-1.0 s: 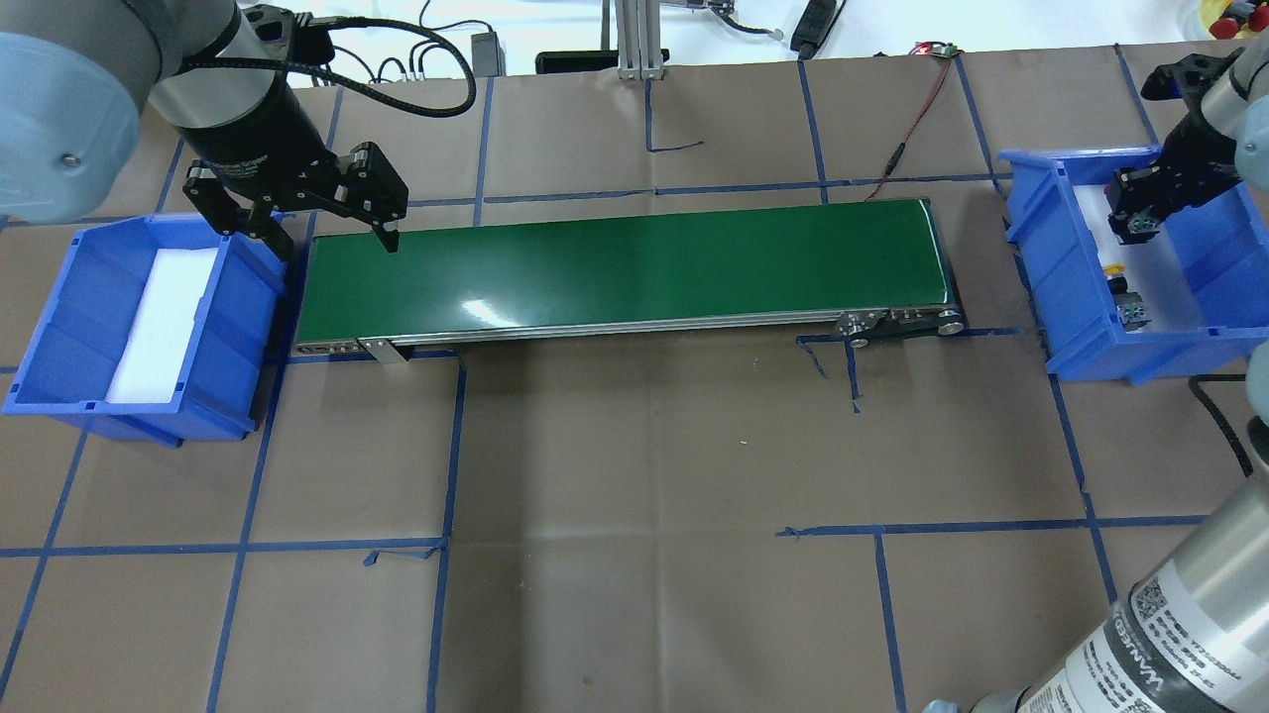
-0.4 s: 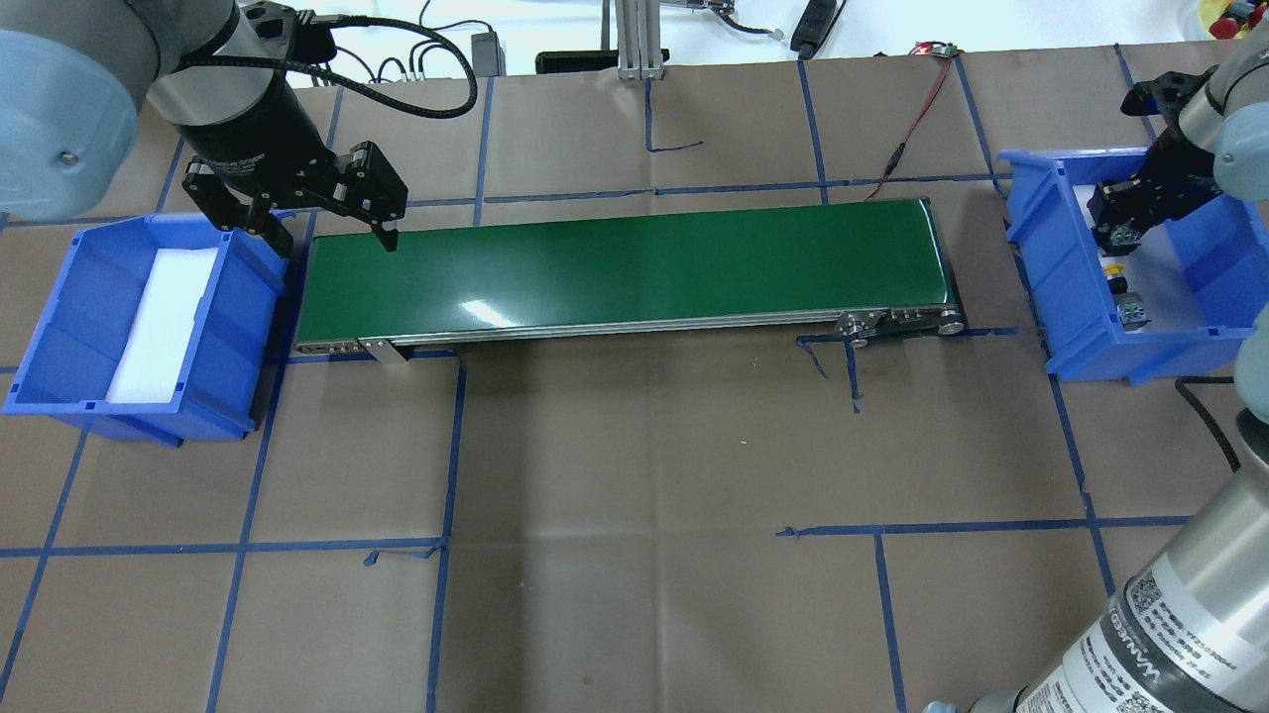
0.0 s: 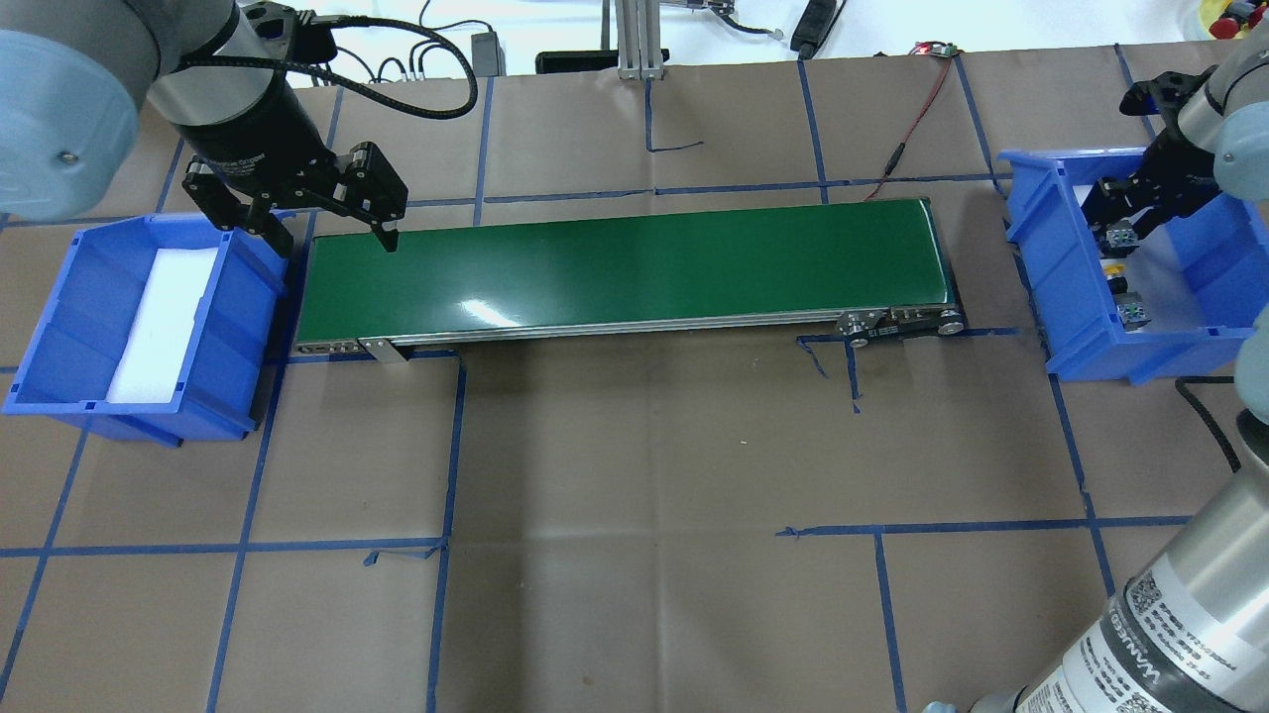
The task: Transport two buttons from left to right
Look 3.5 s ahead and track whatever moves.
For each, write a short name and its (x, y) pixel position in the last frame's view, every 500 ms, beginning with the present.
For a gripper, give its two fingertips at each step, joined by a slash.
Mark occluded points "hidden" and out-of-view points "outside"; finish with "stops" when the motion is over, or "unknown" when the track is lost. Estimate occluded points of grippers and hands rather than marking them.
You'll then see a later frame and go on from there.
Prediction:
robot's right gripper: (1093, 235)/(1136, 232) (1110, 199)/(1182, 192) (1151, 143)/(1236, 134) (1070, 101)/(1165, 87) (890, 183)/(993, 182) (830, 219)/(934, 212) stops

